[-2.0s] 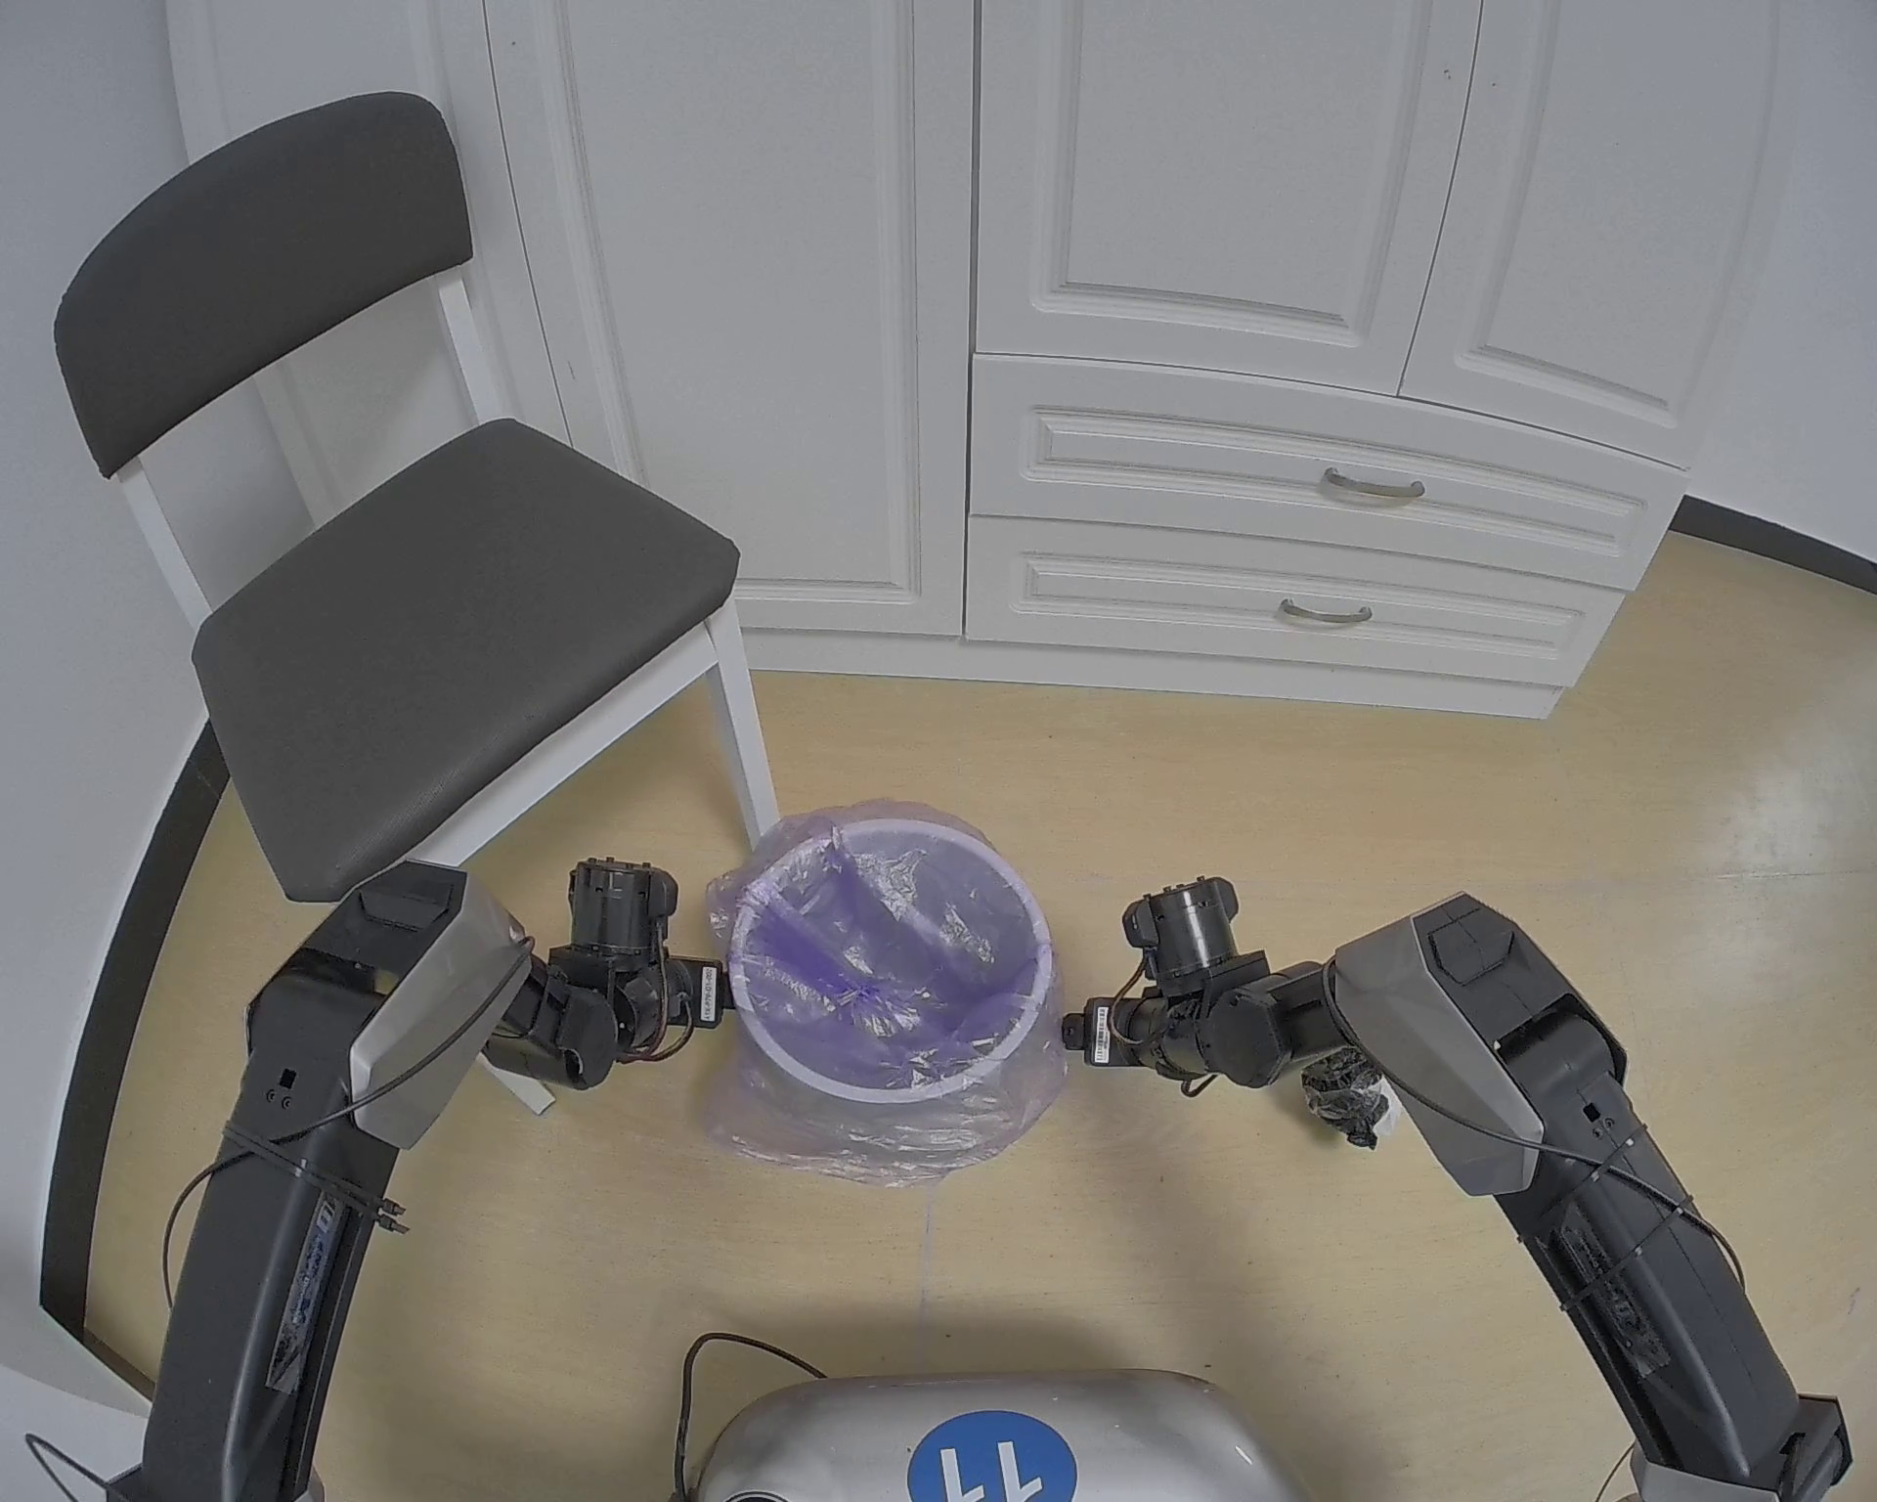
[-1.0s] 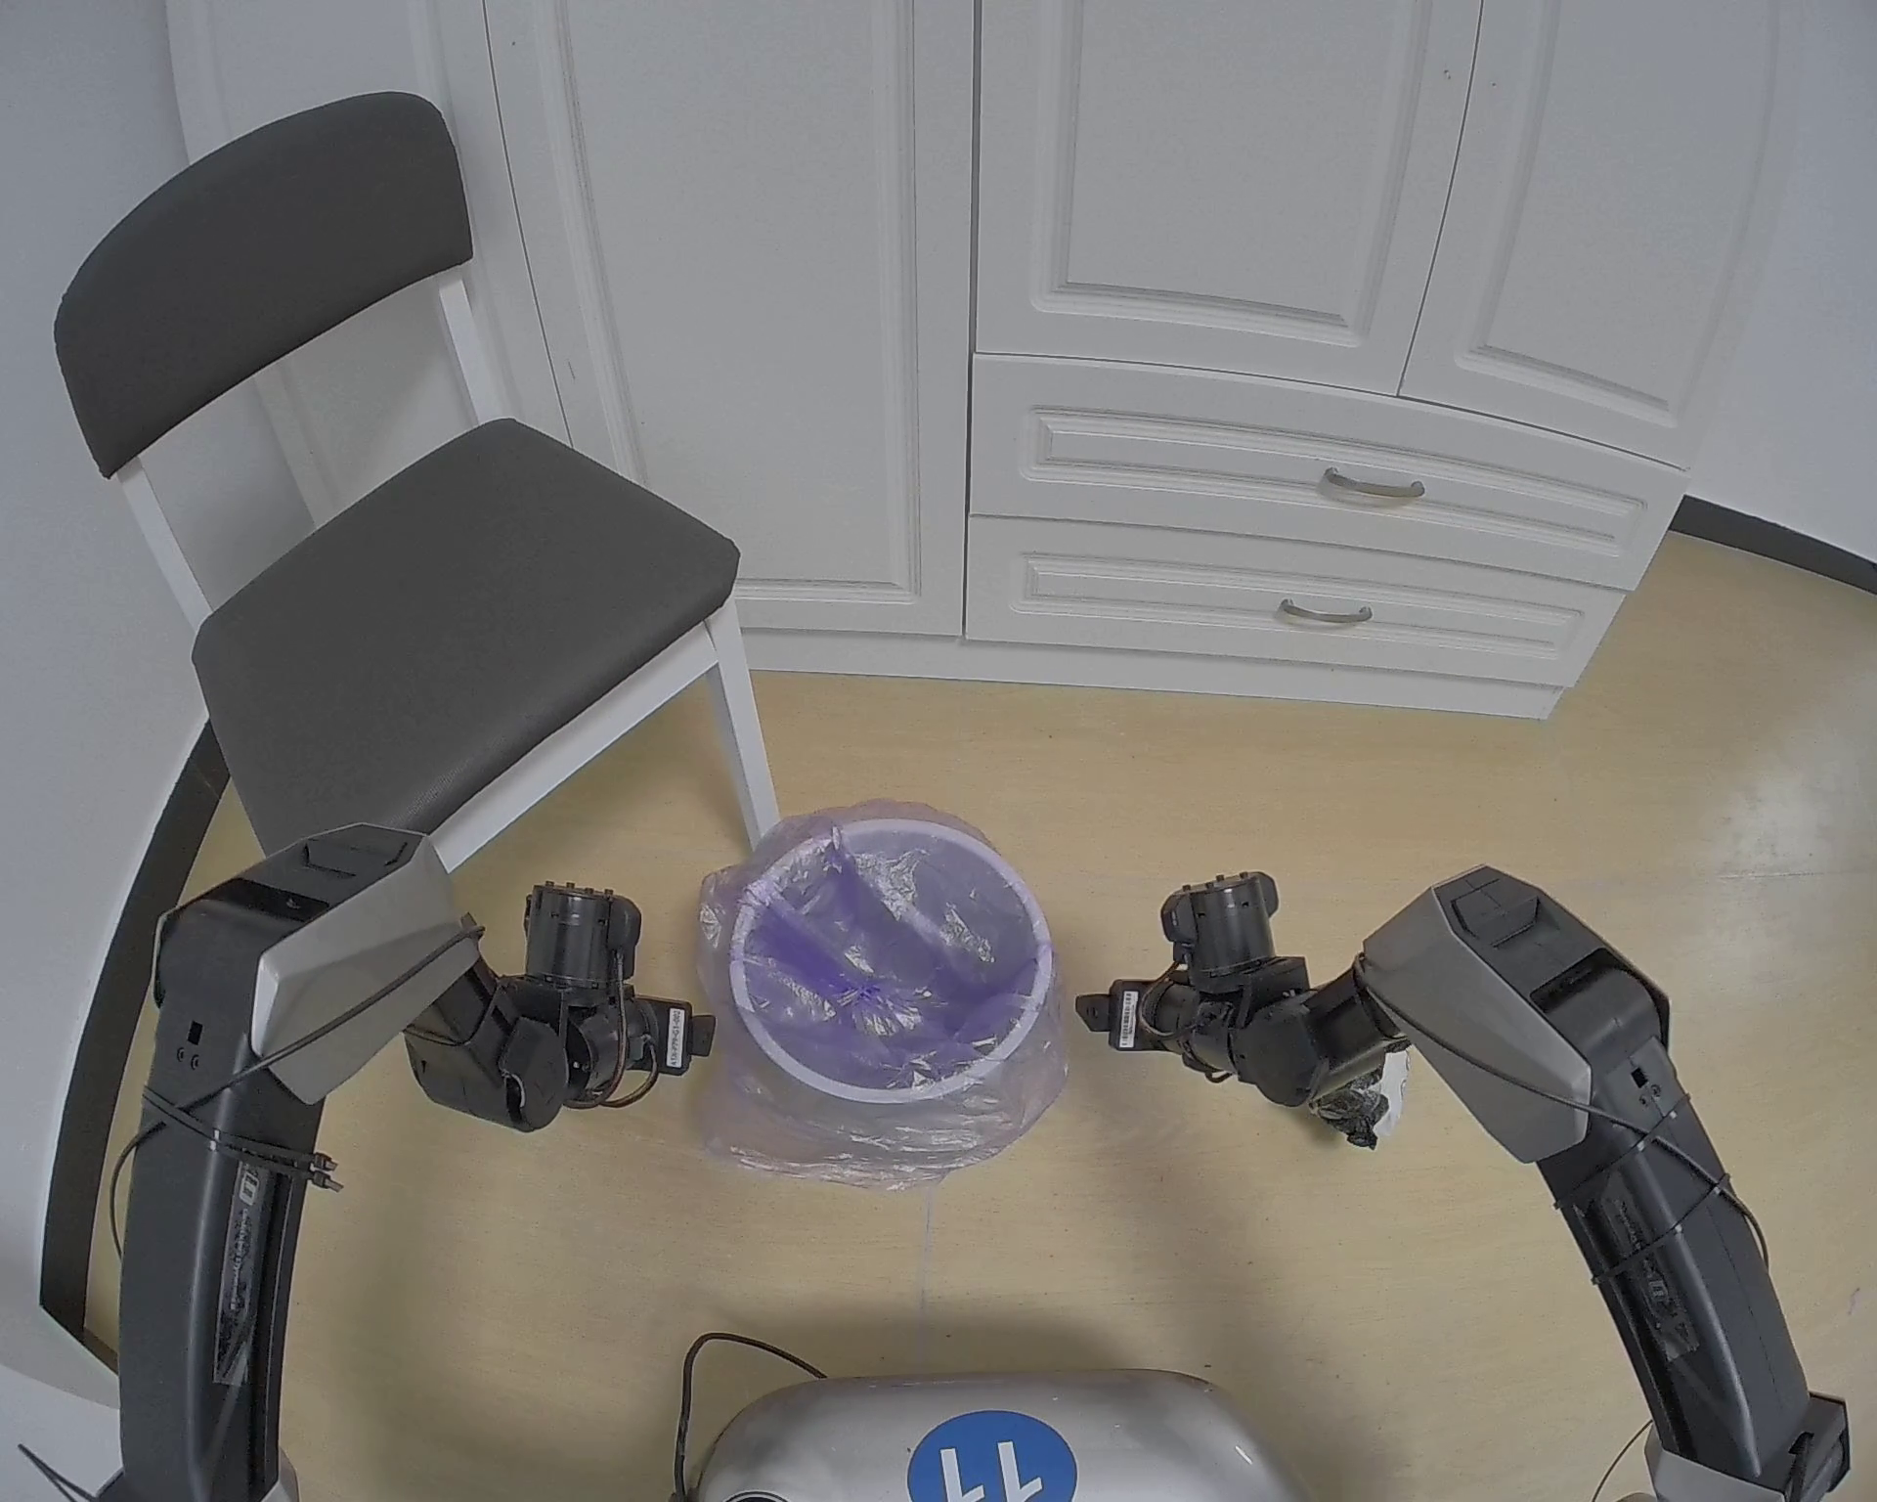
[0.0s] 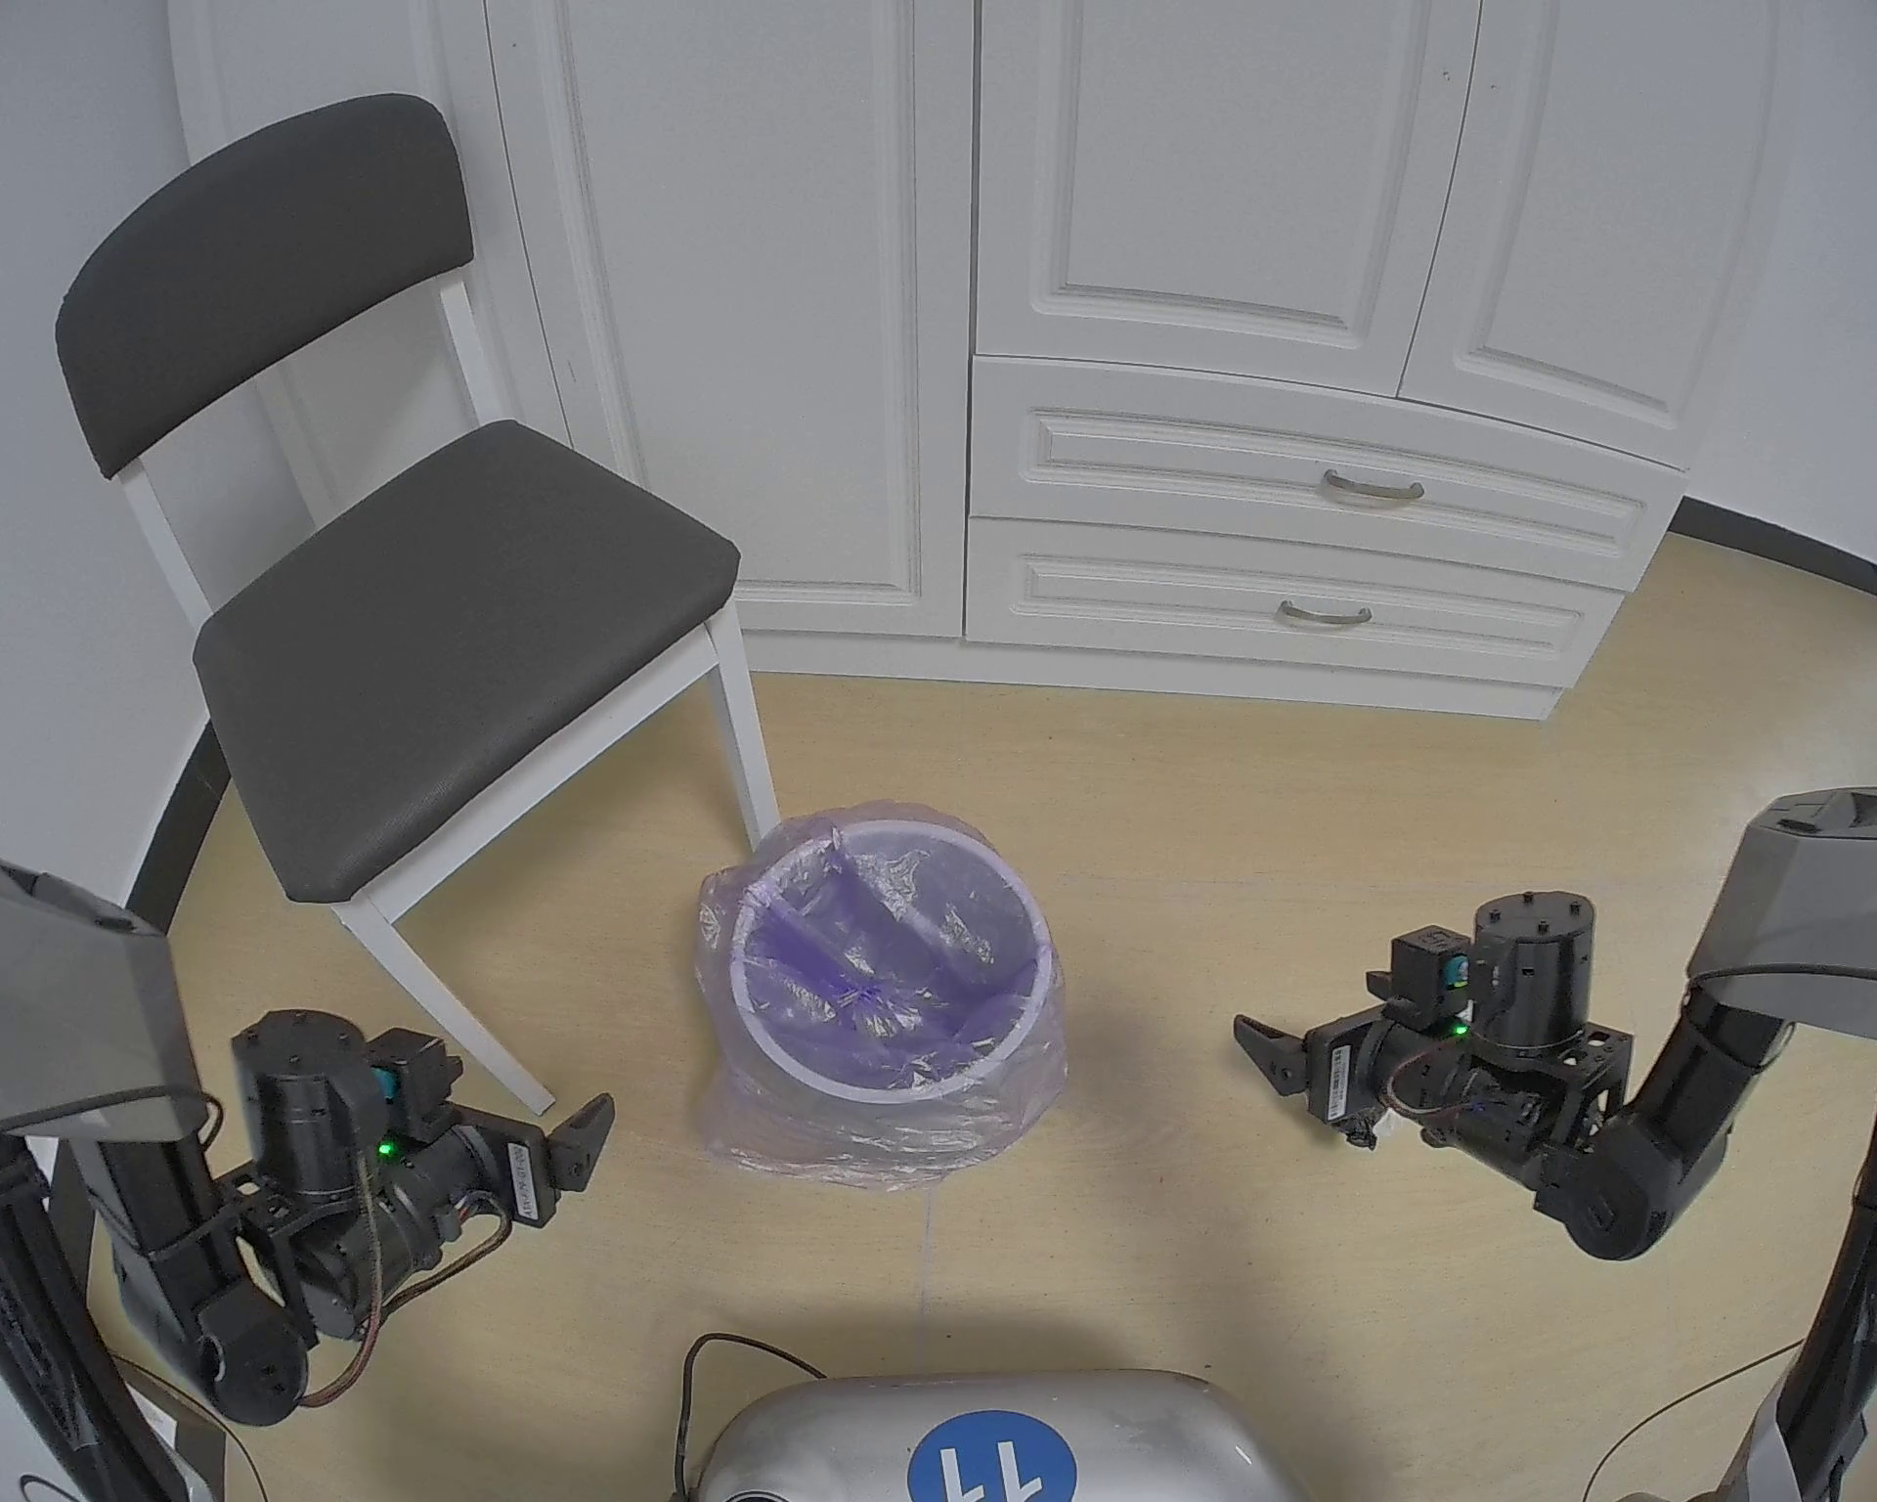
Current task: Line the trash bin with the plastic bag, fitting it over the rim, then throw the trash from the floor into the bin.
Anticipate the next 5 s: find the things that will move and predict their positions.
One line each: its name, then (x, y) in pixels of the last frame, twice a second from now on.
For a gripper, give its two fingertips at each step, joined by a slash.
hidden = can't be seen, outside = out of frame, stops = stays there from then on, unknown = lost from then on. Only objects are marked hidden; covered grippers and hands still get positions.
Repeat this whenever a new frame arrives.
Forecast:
robot's left gripper: (458, 1068)/(602, 1102) (423, 1012)/(576, 1052) (376, 928)/(539, 988) (318, 858)/(490, 933) (310, 847)/(481, 916) (309, 846)/(479, 912) (313, 850)/(483, 917) (314, 851)/(484, 917) (314, 850)/(483, 916) (310, 845)/(480, 911) (276, 804)/(448, 866)
robot's right gripper: (1246, 1023)/(1371, 981) (1386, 997)/(1508, 960) (1334, 1001)/(1441, 1025) (1328, 1013)/(1421, 1042) (1334, 1009)/(1424, 1040) (1337, 1002)/(1427, 1036) (1316, 1025)/(1408, 1055) (1315, 1031)/(1407, 1060) (1354, 1043)/(1369, 1048) (1363, 1050)/(1368, 1051) (1383, 1040)/(1388, 1042)

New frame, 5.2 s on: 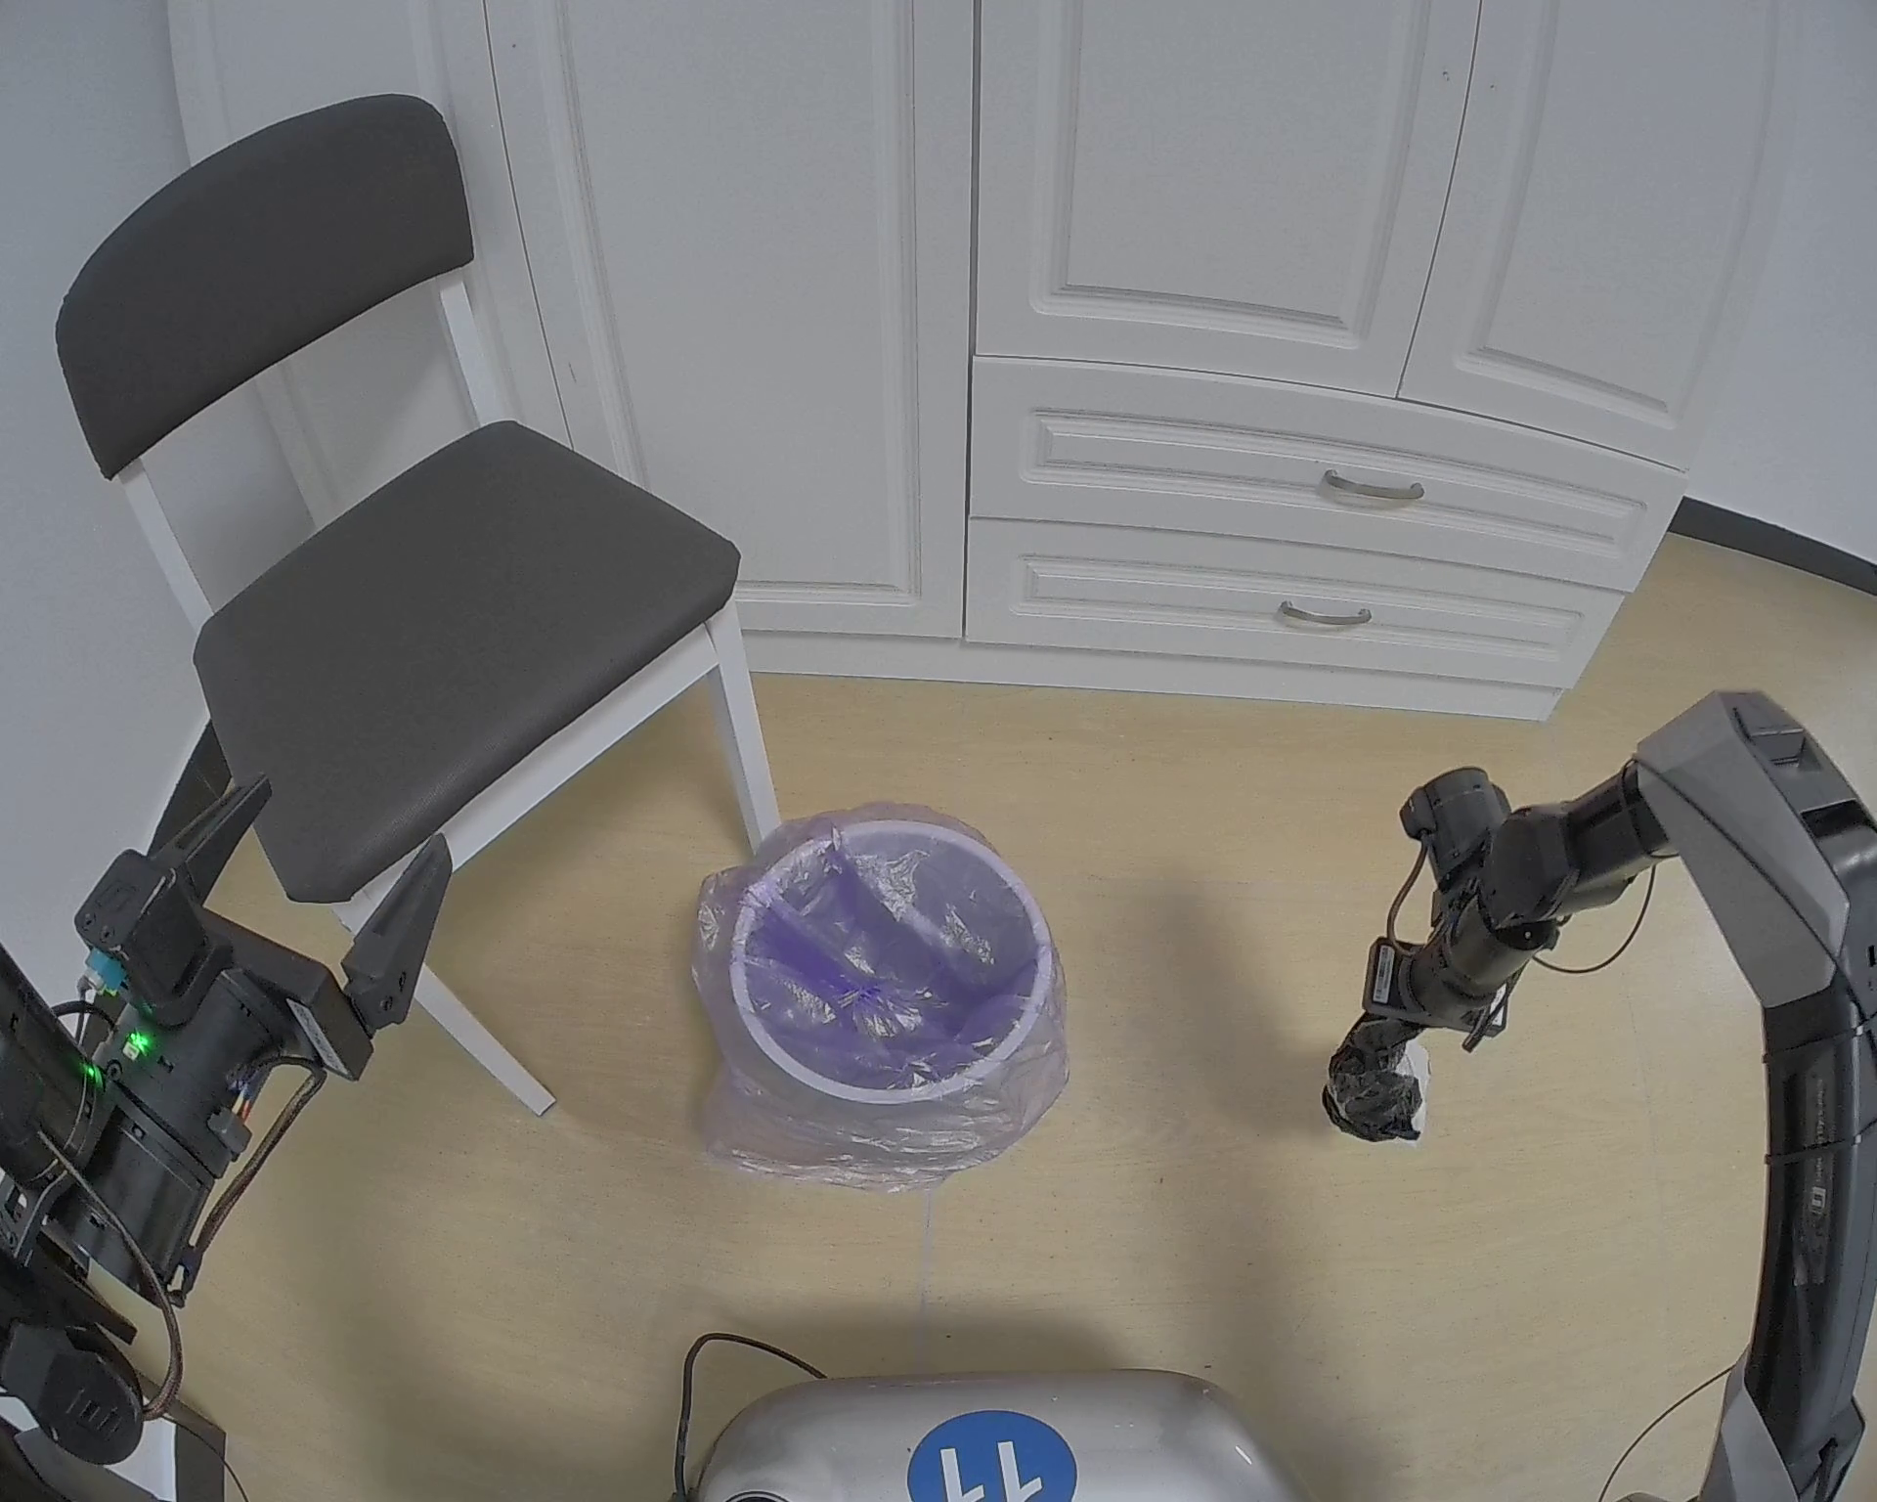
crumpled black and white trash: (1375, 1085) (1394, 955) (1418, 834) (1392, 781) (1191, 756) (950, 733) (862, 789) (883, 874) (900, 915) (885, 990) (887, 1017)
robot's left gripper: (263, 789)/(433, 846) (239, 761)/(408, 809) (219, 730)/(386, 769) (181, 684)/(348, 715) (139, 623)/(303, 639) (96, 593)/(254, 594) (66, 581)/(222, 580) (103, 616)/(270, 639) (128, 645)/(302, 688) (124, 642)/(297, 685) (116, 638)/(290, 680)
robot's right gripper: (1396, 1029)/(1402, 1030) (1433, 893)/(1439, 894) (1486, 762)/(1494, 765) (1487, 725)/(1494, 730) (1304, 562)/(1312, 569) (993, 655)/(1004, 660) (876, 729)/(885, 732) (899, 811)/(908, 814) (924, 871)/(931, 873) (901, 945)/(908, 947) (872, 952)/(879, 954)

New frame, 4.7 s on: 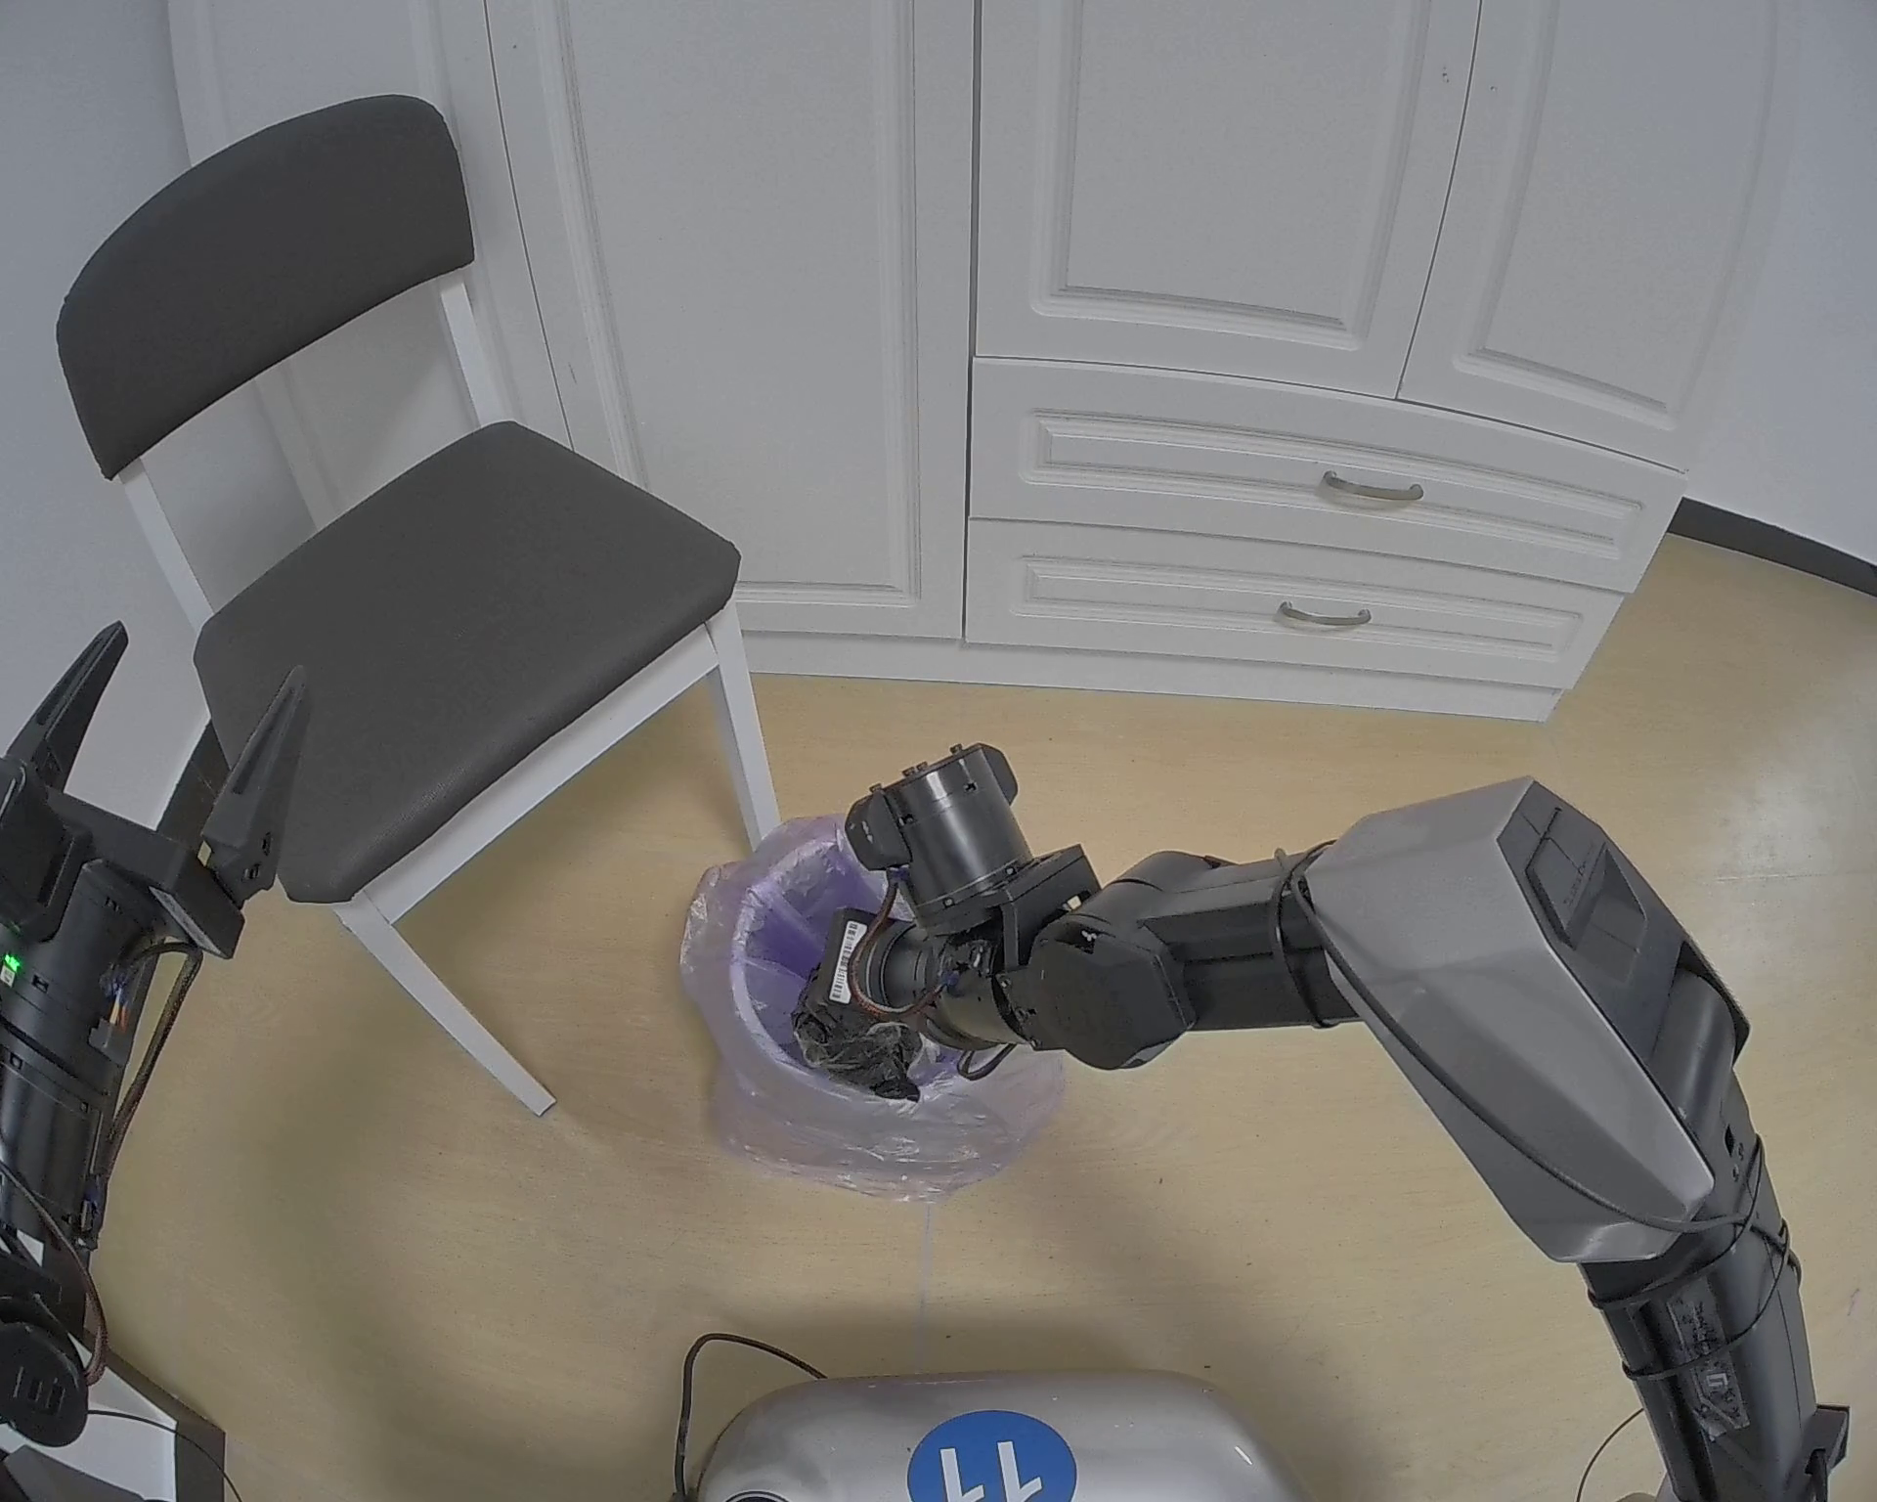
crumpled black and white trash: (862, 1033) (903, 1007) (914, 995) (880, 1005) (858, 1017) (877, 1034) (895, 1016) (910, 981) (922, 949) stops
robot's right gripper: (867, 974)/(875, 977) (912, 945)/(920, 947) (956, 941)/(962, 944) (888, 906)/(893, 910) (880, 975)/(886, 978) (888, 1016)/(895, 1018) (902, 971)/(908, 974) (952, 902)/(958, 906) (982, 885)/(987, 888) (1013, 873)/(1019, 876) (987, 878)/(993, 881)

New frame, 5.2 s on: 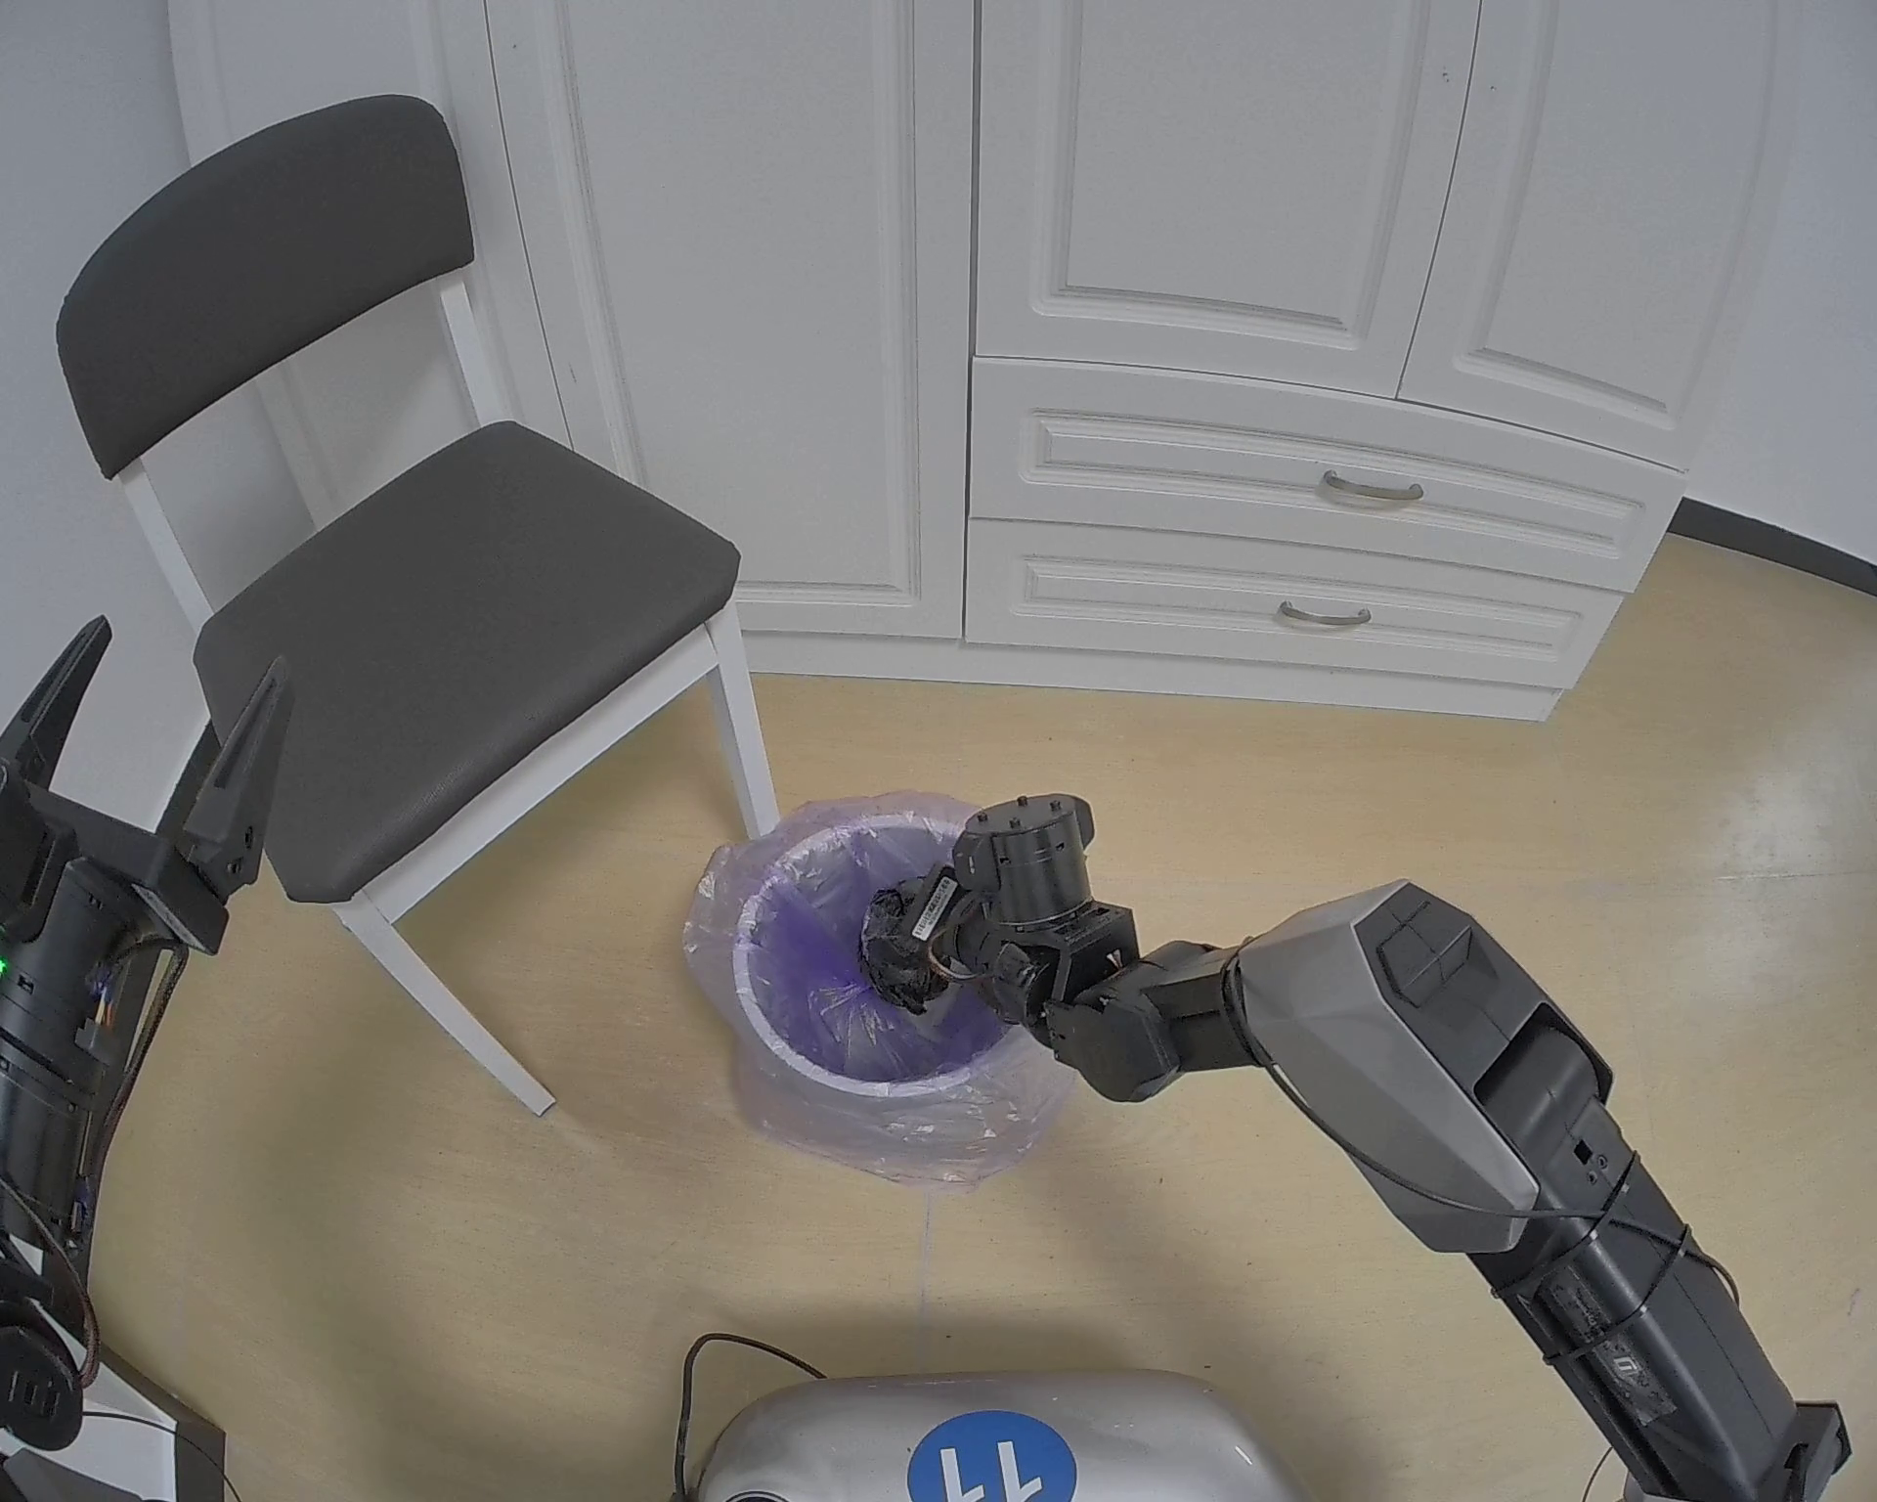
crumpled black and white trash: (918, 945) (914, 997) (912, 1013) (907, 1009) stops
robot's right gripper: (950, 893)/(956, 896) (929, 962)/(936, 964) (934, 984)/(940, 986) (920, 952)/(926, 954) (913, 955)/(919, 957) (868, 940)/(963, 974) (855, 904)/(968, 950) (843, 861)/(958, 913) (816, 890)/(934, 935) (867, 842)/(994, 875) (914, 898)/(1053, 871)

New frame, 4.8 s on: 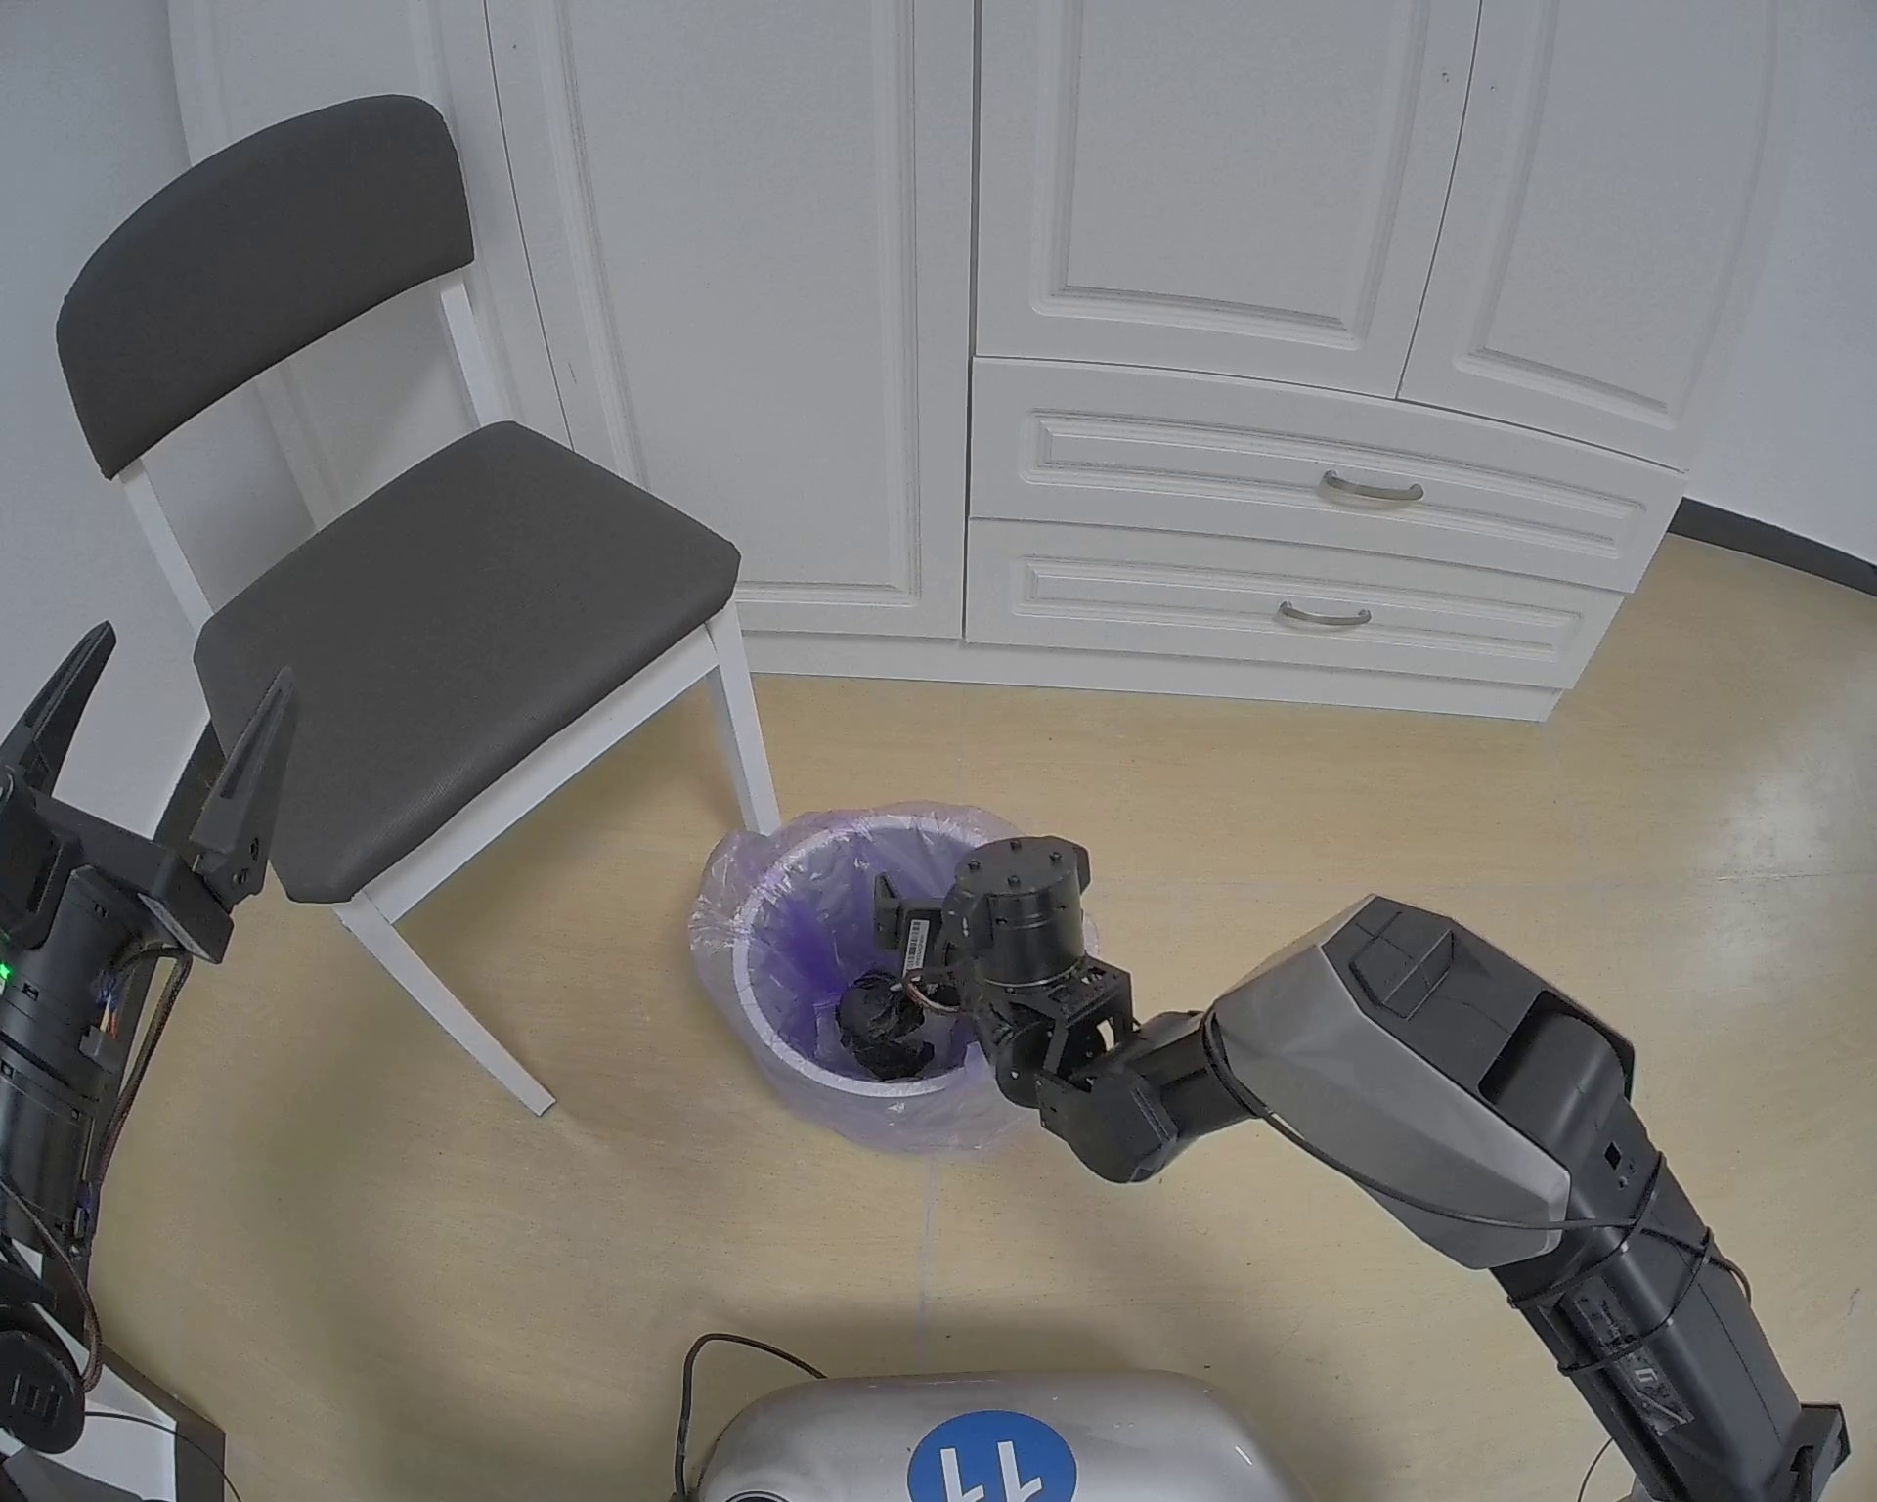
robot's left gripper: (107, 640)/(281, 683) (108, 641)/(282, 685) (108, 641)/(282, 686) (110, 659)/(283, 705) (112, 681)/(285, 732) (108, 701)/(276, 746) (137, 774)/(273, 780) (71, 863)/(194, 867) outside/(29, 944) outside outside
robot's right gripper: (893, 877)/(1028, 881) (955, 959)/(1088, 883) (1069, 955)/(1195, 859) (1247, 890)/(1382, 793) (1410, 922)/(1546, 833) (1523, 942)/(1663, 886) (1654, 854)/(1779, 872) (1734, 821)/(1835, 891) (1805, 839)/outside outside outside

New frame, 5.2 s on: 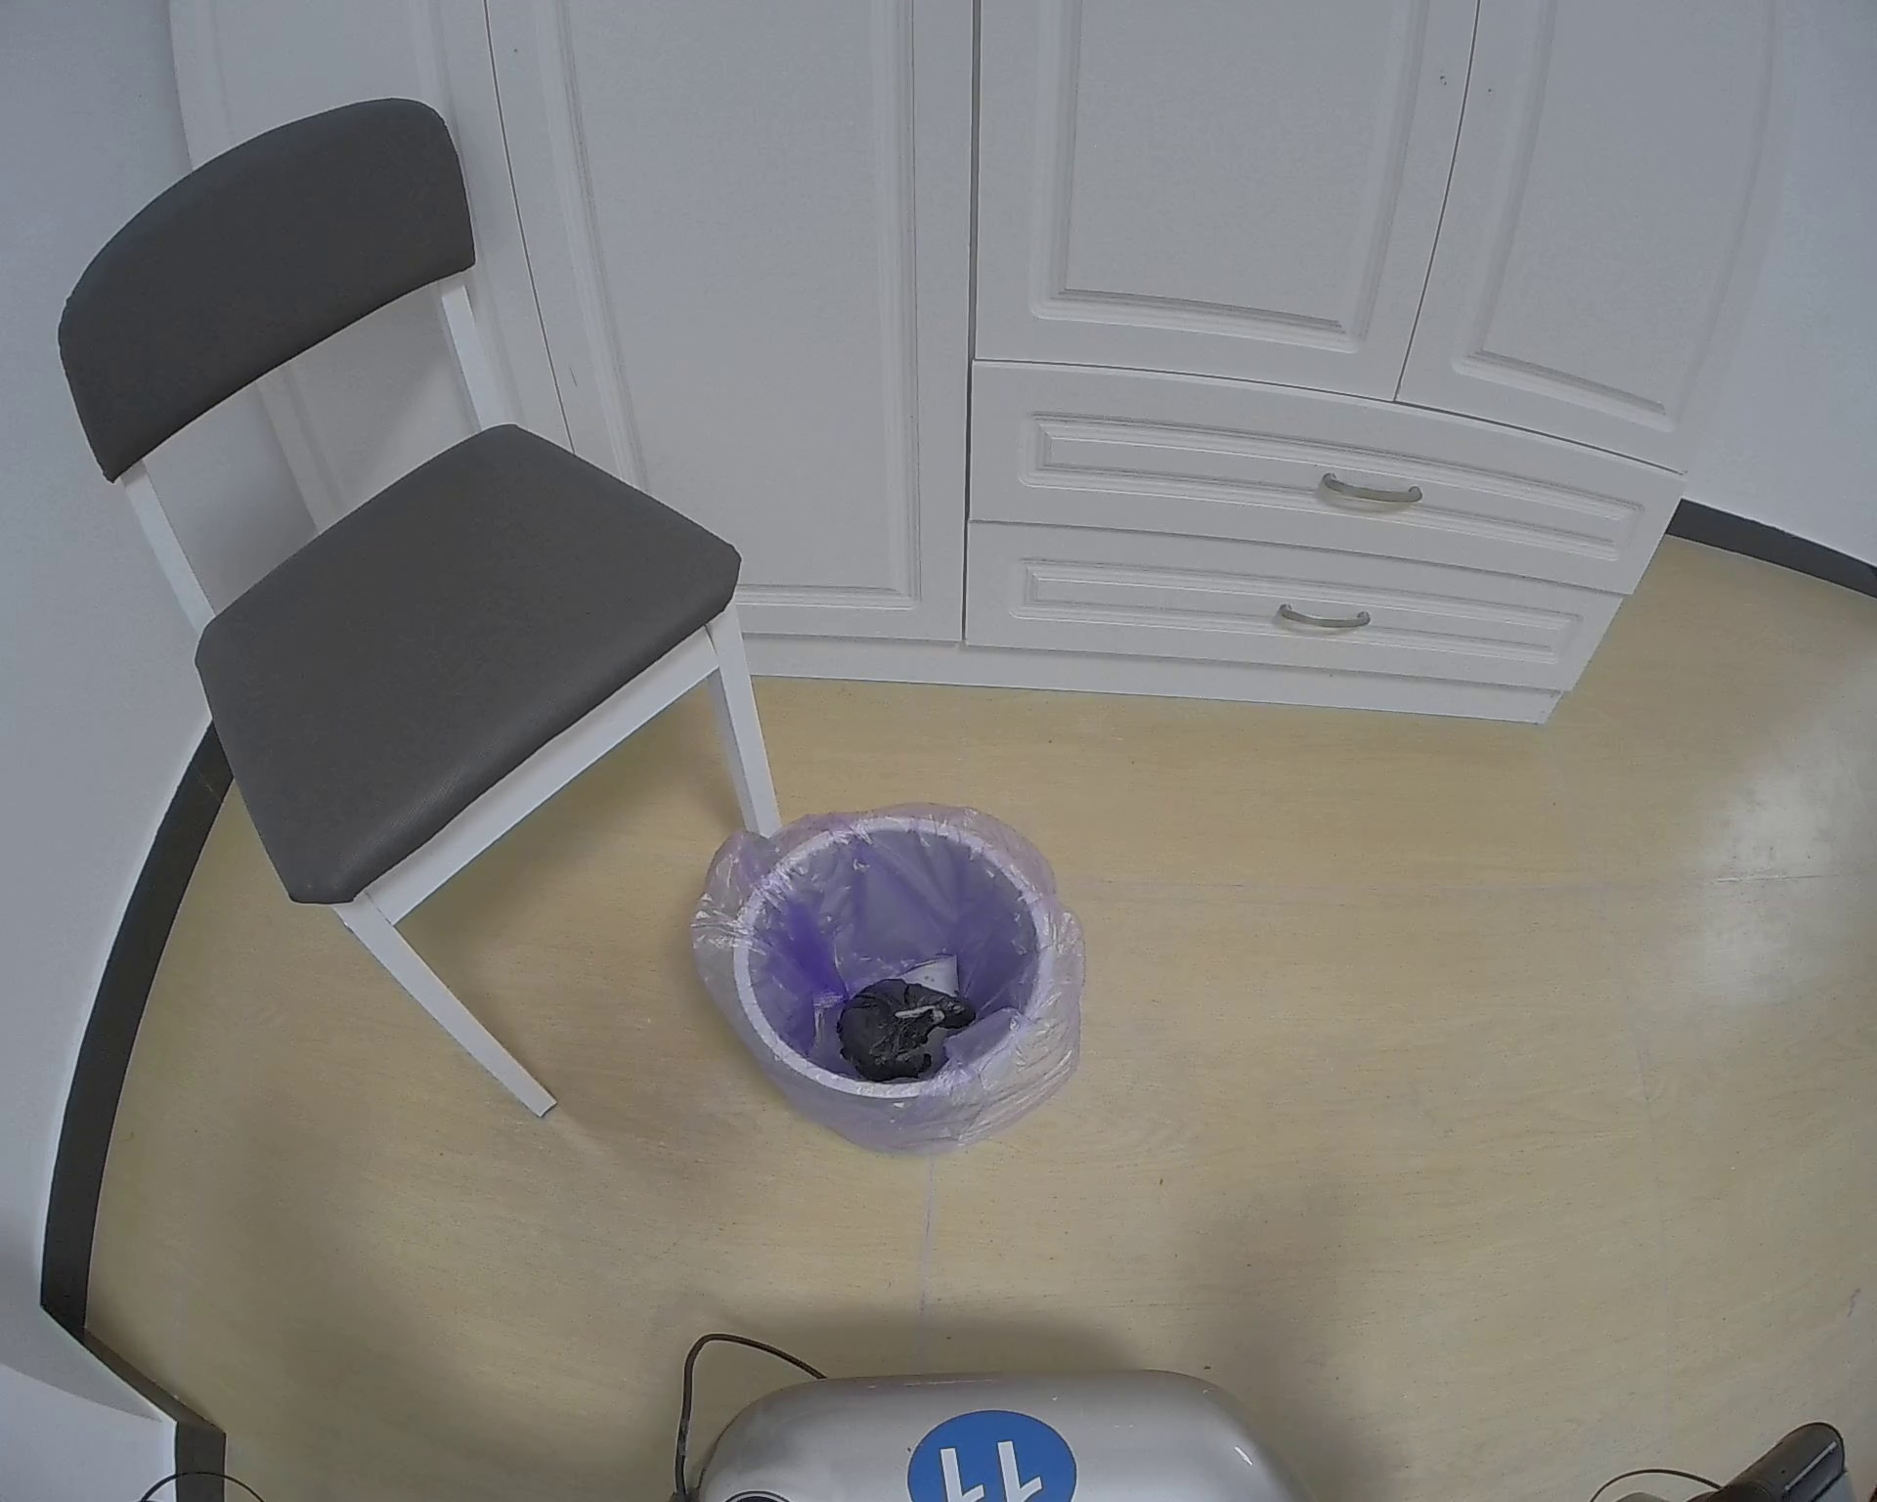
robot's left gripper: outside outside outside/(23, 1178) (55, 1240)/(179, 1295) (82, 1260)/(211, 1323) stops
robot's right gripper: outside outside outside (1835, 1188)/outside (1798, 1228)/outside (1783, 1242)/outside (1807, 1220)/outside (1795, 1231)/outside (1760, 1265)/outside (1762, 1263)/outside (1777, 1247)/(1867, 1201)

